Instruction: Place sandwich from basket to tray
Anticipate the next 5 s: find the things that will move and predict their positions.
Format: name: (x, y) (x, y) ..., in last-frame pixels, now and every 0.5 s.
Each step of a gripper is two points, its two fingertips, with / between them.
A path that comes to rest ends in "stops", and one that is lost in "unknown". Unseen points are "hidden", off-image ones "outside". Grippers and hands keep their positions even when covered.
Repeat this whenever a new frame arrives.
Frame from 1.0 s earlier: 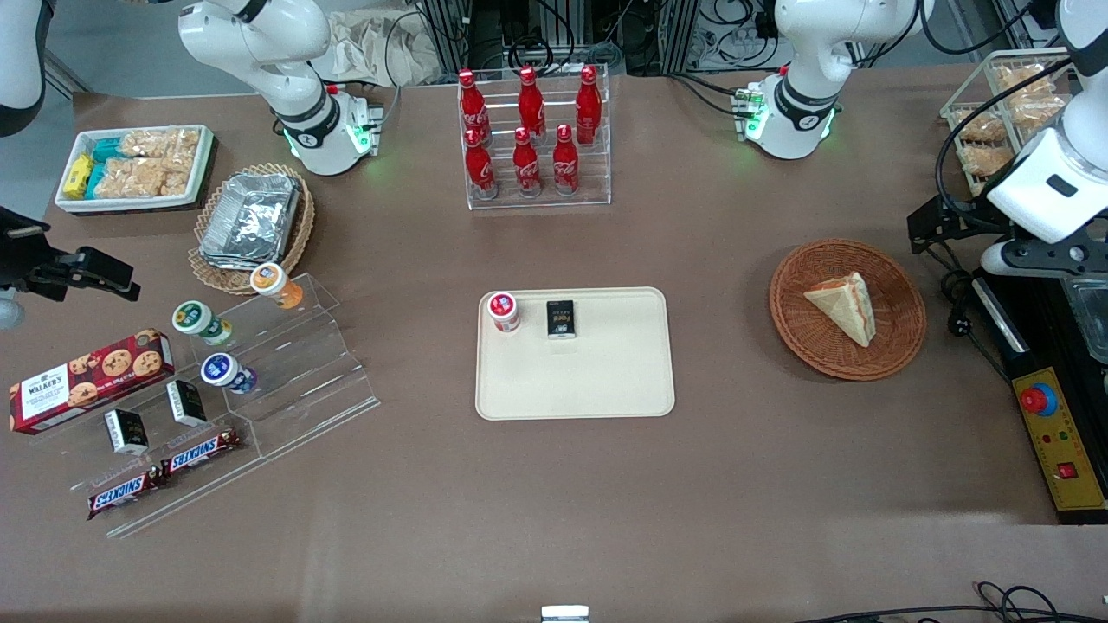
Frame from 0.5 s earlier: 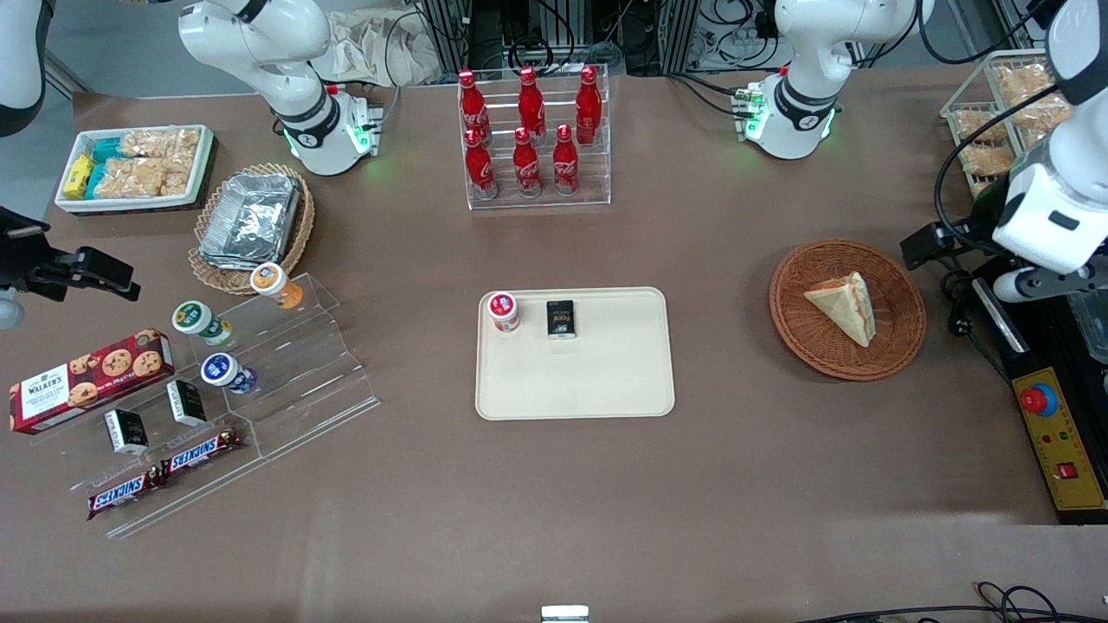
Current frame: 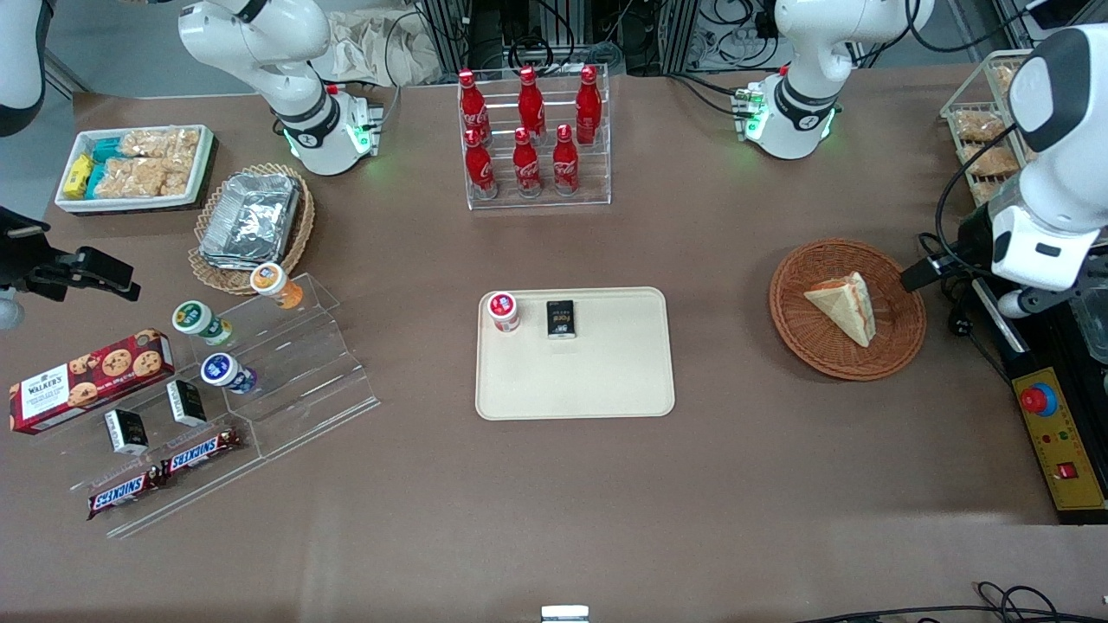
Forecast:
triangular sandwich: (845, 306) (845, 306) (845, 306) (845, 306) (845, 306) (850, 308) (868, 314) (887, 306) (825, 298) (724, 319) (686, 335)
gripper: (907, 288)/(959, 262) (882, 284)/(918, 254) (856, 294)/(885, 262) (848, 306)/(872, 273) (839, 309)/(863, 277) (839, 307)/(851, 290) (854, 308)/(862, 299) (894, 300)/(904, 290) (827, 279)/(841, 273) (716, 292)/(730, 290) (657, 326)/(670, 324)

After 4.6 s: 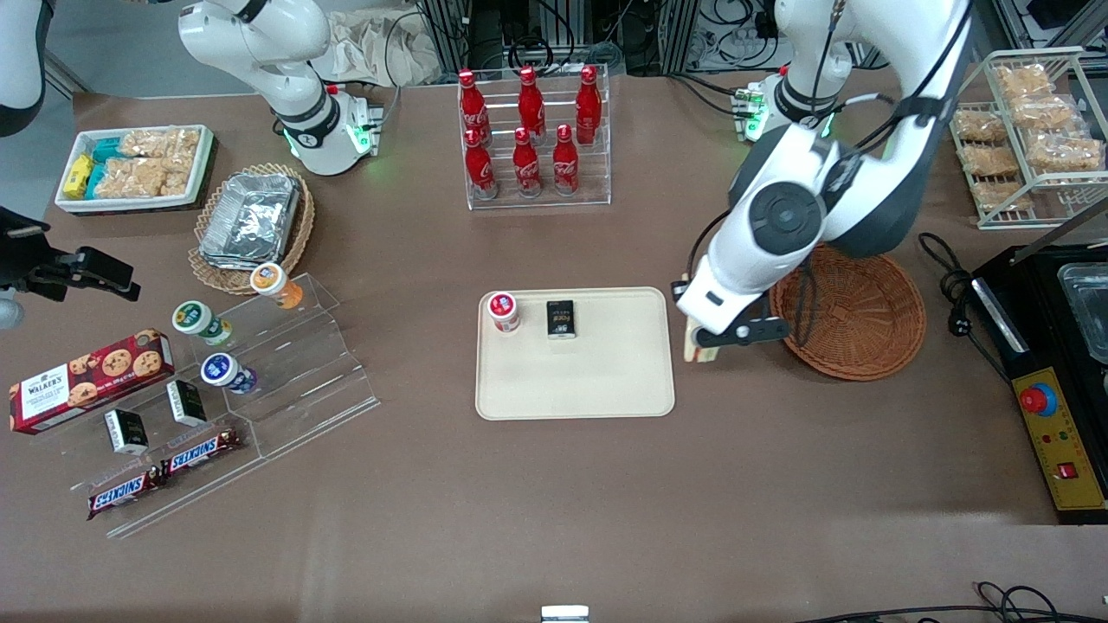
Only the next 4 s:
triangular sandwich: (701, 327) (682, 338) (663, 348) (644, 358) stops
gripper: (698, 301)/(712, 299) (650, 331)/(662, 329) (643, 346)/(655, 345) (626, 346)/(656, 341) (622, 354)/(669, 345) (692, 341)/(748, 324) (838, 268)/(909, 258) (936, 252)/(1015, 258) (918, 252)/(989, 251)

